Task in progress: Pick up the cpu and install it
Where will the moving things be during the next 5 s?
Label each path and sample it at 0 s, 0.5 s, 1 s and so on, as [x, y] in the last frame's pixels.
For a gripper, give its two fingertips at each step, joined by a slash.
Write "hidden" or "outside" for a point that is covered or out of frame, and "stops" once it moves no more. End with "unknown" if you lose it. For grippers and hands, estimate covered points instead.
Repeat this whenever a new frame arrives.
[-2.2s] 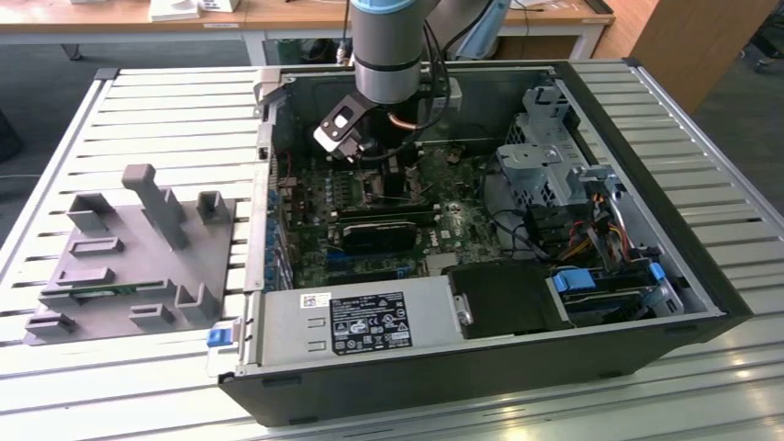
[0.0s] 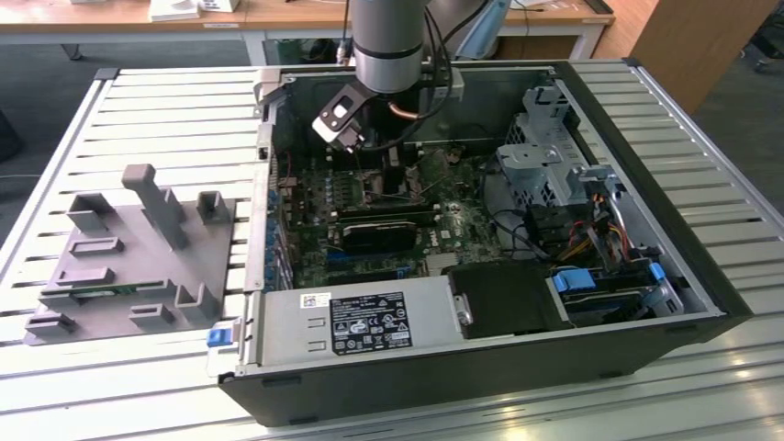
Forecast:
gripper: [392, 205]/[388, 181] [391, 198]/[389, 185] [391, 193]/[390, 189] [390, 190]/[390, 190] [390, 190]/[390, 189] [390, 189]/[390, 188] [391, 187]/[390, 186] stops

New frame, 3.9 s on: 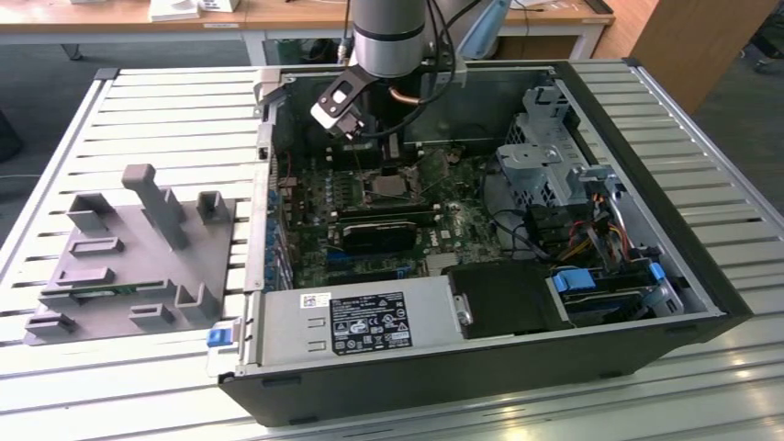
gripper: [391, 185]/[391, 185] [391, 184]/[391, 184] [391, 182]/[391, 182] [391, 176]/[391, 176] [391, 165]/[391, 165] [392, 162]/[391, 162] [393, 168]/[393, 167] [405, 166]/[405, 166] [412, 165]/[412, 164] [415, 166]/[415, 166] [422, 167]/[422, 166]

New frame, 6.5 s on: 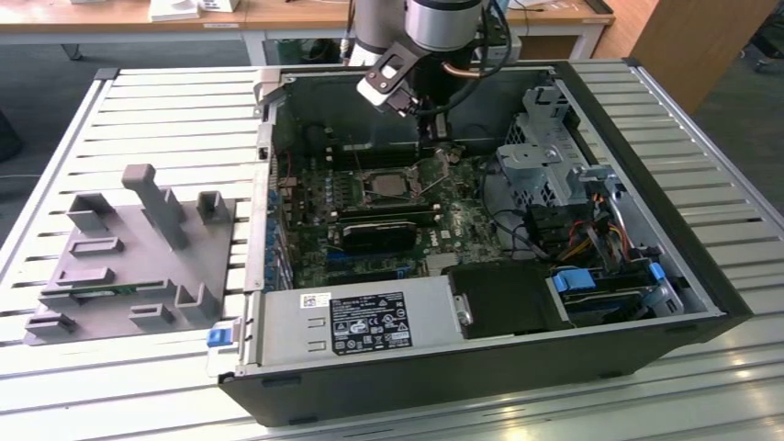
gripper: [427, 167]/[427, 167] [431, 167]/[431, 167] [435, 167]/[435, 167] [436, 167]/[436, 167] [437, 168]/[437, 168] [438, 168]/[438, 168] [441, 167]/[441, 167] [444, 166]/[444, 166] [449, 165]/[449, 165] [454, 165]/[454, 164] [457, 164]/[456, 164]

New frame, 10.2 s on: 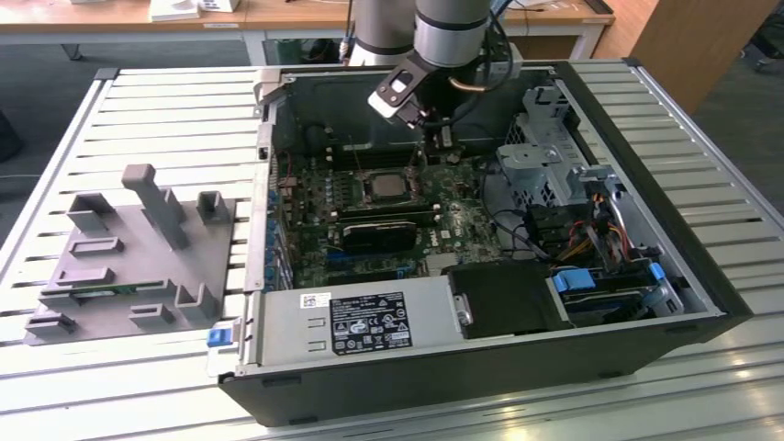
metal CPU socket retention plate: [416, 168] [407, 170] [397, 176] [390, 183] stops
gripper: [431, 174]/[431, 173] [423, 175]/[423, 175] [418, 176]/[418, 176] [411, 178]/[411, 177] [404, 180]/[404, 179] [397, 182]/[397, 181] [392, 184]/[392, 184] [387, 187]/[387, 187] [382, 190]/[382, 190] stops

